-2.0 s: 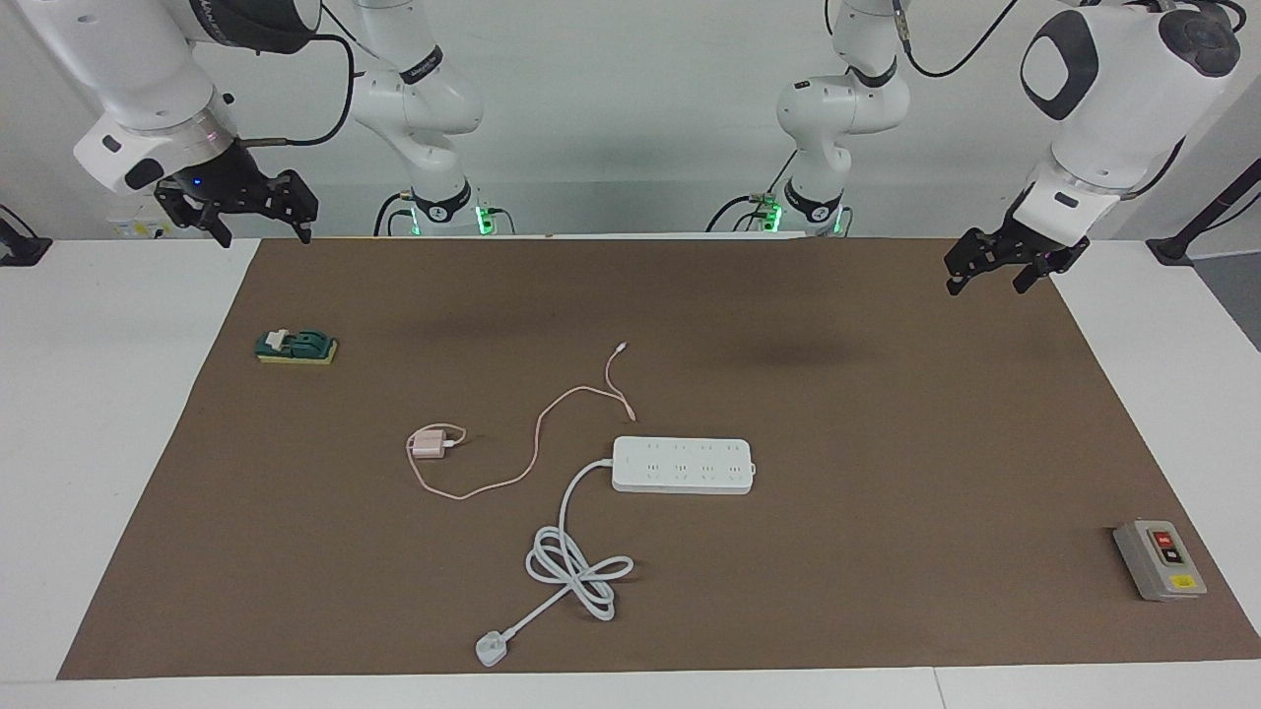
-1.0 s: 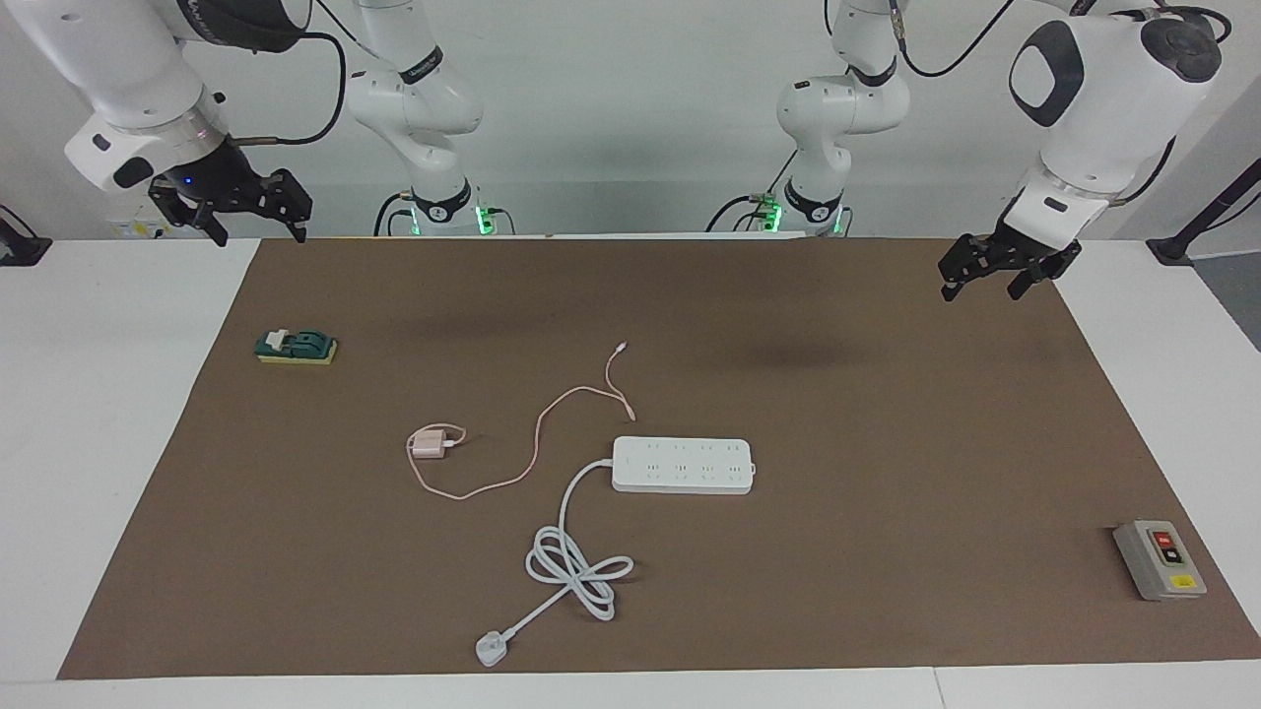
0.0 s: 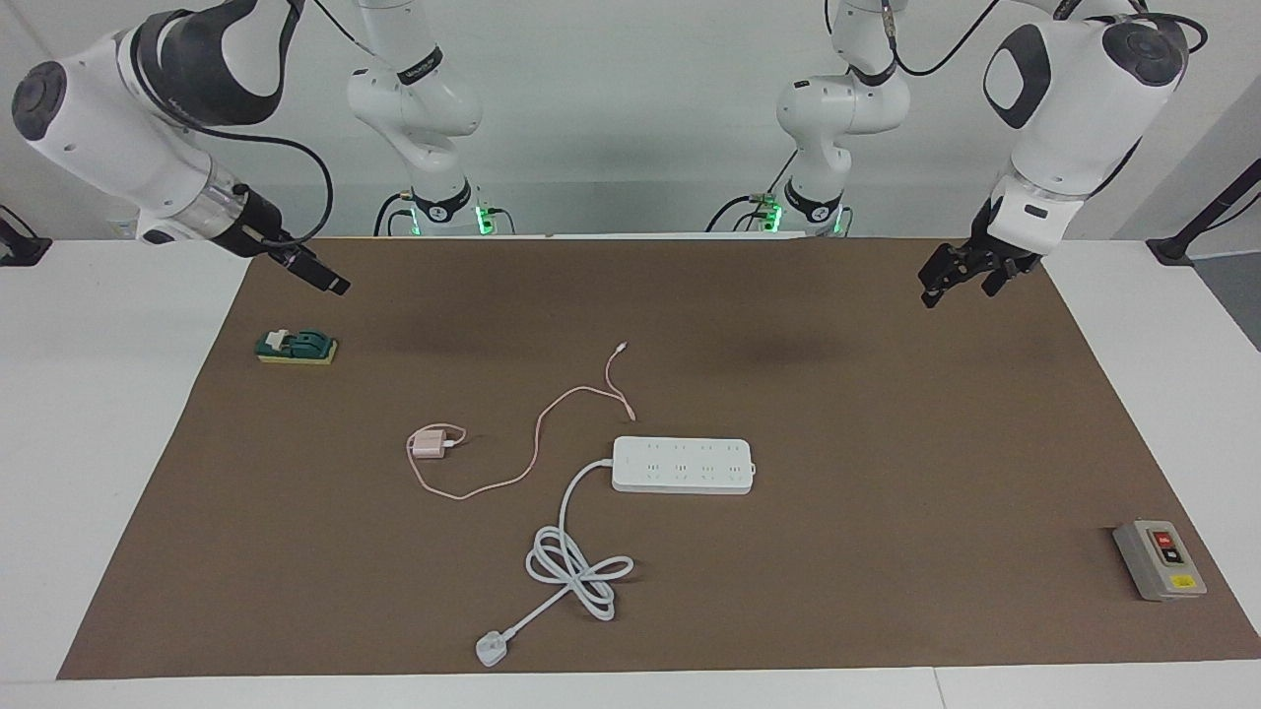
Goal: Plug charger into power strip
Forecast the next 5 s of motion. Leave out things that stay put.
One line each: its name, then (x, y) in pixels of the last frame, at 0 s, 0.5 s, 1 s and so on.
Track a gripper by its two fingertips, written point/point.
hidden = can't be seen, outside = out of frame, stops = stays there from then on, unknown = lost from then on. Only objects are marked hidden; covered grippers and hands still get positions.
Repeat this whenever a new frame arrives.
pink charger with cable: (428, 443) (428, 443) (428, 443) (428, 443) (428, 443) (428, 444) (428, 445) (435, 445) (491, 418) (574, 367) (647, 342)
robot's left gripper: (931, 302)/(987, 290) (936, 309)/(979, 285) (943, 315)/(970, 280) (936, 321)/(940, 277) (907, 317)/(926, 284) (911, 306)/(964, 304) (900, 308)/(950, 324) (796, 293)/(819, 326) (735, 299)/(741, 336) (718, 318)/(714, 355) (716, 322)/(712, 353)
robot's right gripper: (311, 262)/(344, 290) (343, 318)/(356, 359) (379, 367)/(381, 413) (413, 401)/(411, 448) (426, 417)/(423, 464) (433, 425)/(429, 471) (438, 438)/(435, 463) (440, 438)/(438, 462) (500, 411)/(500, 436) (580, 357)/(584, 383) (659, 336)/(665, 360)

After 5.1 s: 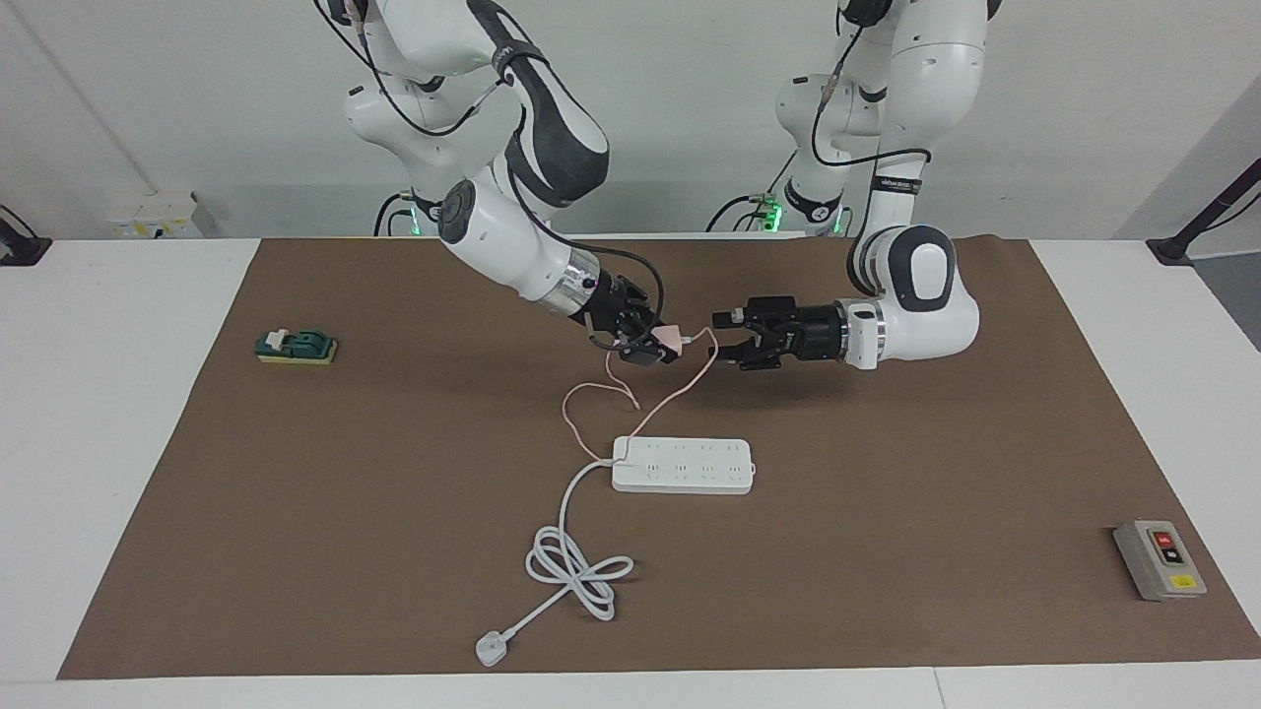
pink charger with cable: (666, 339) (674, 339) (680, 344) (680, 345) (682, 347) (682, 348) (699, 372) (746, 384) (811, 364) (876, 331) (925, 329)
robot's left gripper: (717, 323)/(712, 354) (705, 321)/(702, 352) (699, 321)/(696, 353) (693, 322)/(691, 353) (677, 332)/(677, 346) (677, 332)/(677, 346) (695, 357)/(696, 370) (725, 368)/(730, 380) (806, 357)/(816, 364) (871, 313)/(884, 316) (915, 321)/(930, 322)
robot's right gripper: (664, 334)/(671, 358) (677, 333)/(682, 358) (681, 339)/(686, 365) (682, 338)/(687, 363) (682, 338)/(688, 363) (678, 329)/(684, 370) (630, 336)/(632, 389) (578, 321)/(587, 369) (464, 296)/(498, 326) (373, 280)/(437, 282) (313, 241)/(384, 231)

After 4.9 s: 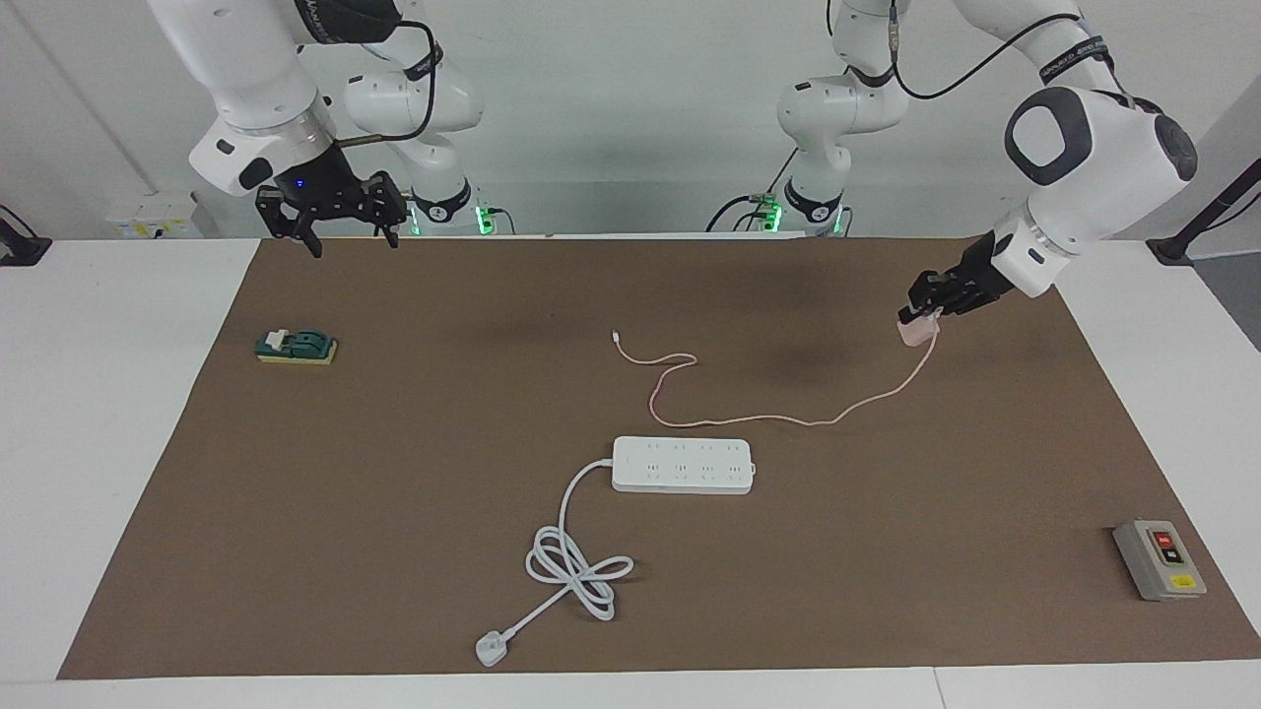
pink charger with cable: (916, 329) (949, 331) (952, 338) (867, 364) (780, 403) (755, 434) (760, 440) (755, 445) (747, 442) (737, 439) (733, 437)
robot's left gripper: (905, 318)/(919, 320) (936, 325)/(948, 319) (940, 336)/(946, 323) (847, 370)/(845, 353) (764, 408)/(763, 390) (747, 434)/(745, 416) (750, 441)/(748, 423) (744, 447)/(740, 430) (738, 449)/(734, 432) (727, 447)/(723, 430) (723, 443)/(719, 426)
robot's right gripper: (321, 252)/(392, 243) (305, 228)/(376, 217) (281, 241)/(354, 234) (271, 246)/(345, 239) stops

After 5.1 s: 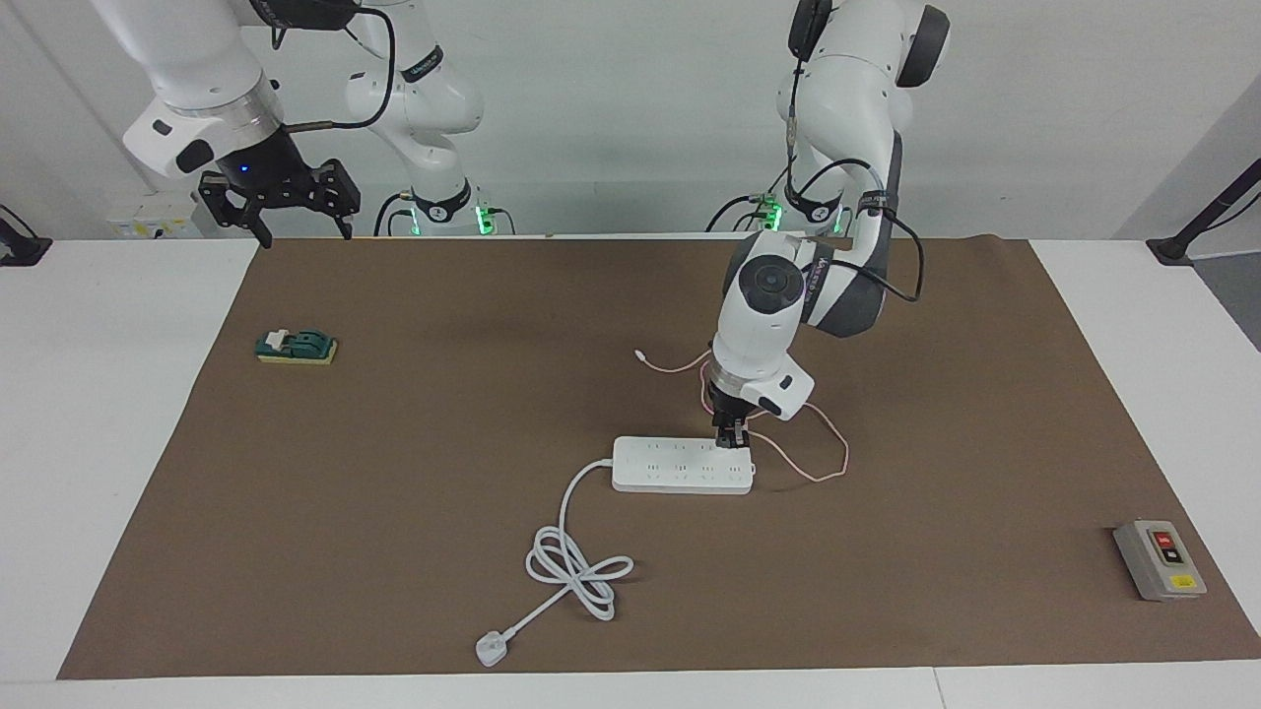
robot's left gripper: (723, 443)/(719, 427) (725, 446)/(721, 429) (724, 447)/(721, 430) (728, 448)/(724, 431) (727, 450)/(724, 434) (726, 450)/(723, 434) (726, 451)/(723, 434) (725, 452)/(723, 436) (727, 454)/(725, 431) (760, 458)/(755, 407) (794, 424)/(800, 374)

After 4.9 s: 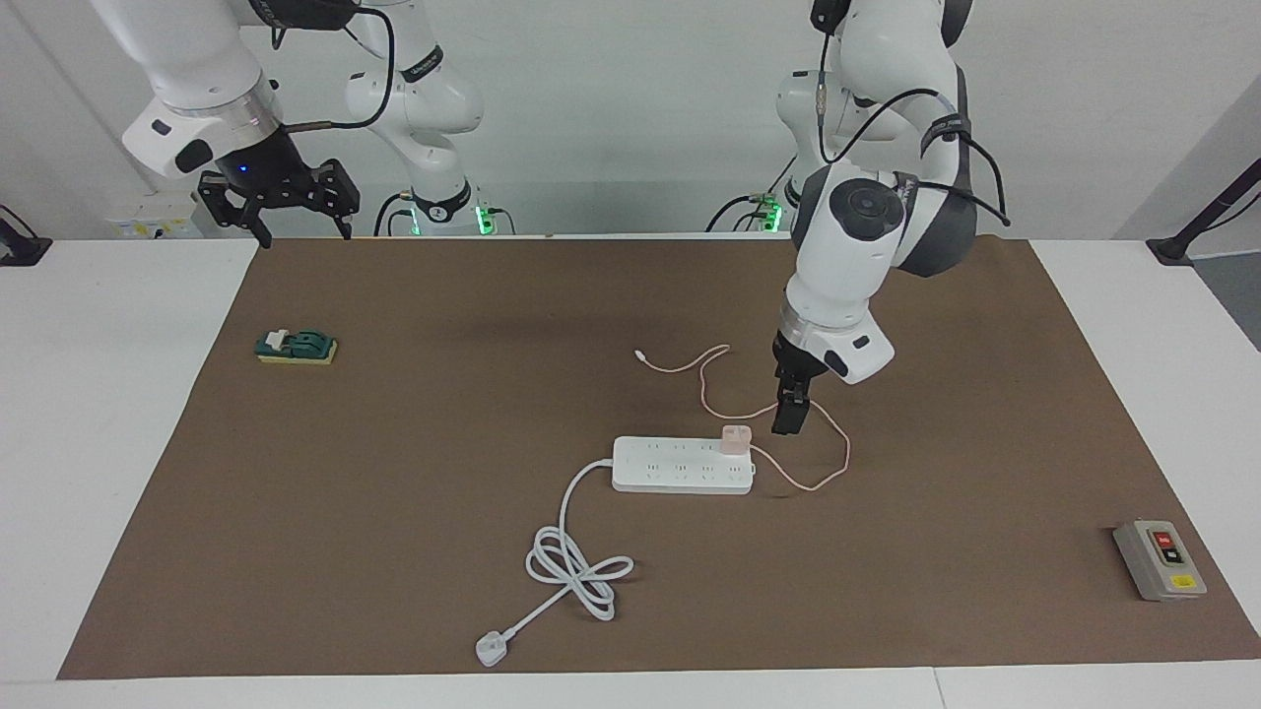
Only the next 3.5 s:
robot's left gripper: (782, 429)/(784, 378) (844, 400)/(870, 357) (922, 349)/(967, 321) (973, 282)/(1029, 267) (967, 273)/(1025, 261) (961, 263)/(1021, 255) (953, 270)/(1015, 264) (943, 268)/(1009, 268)

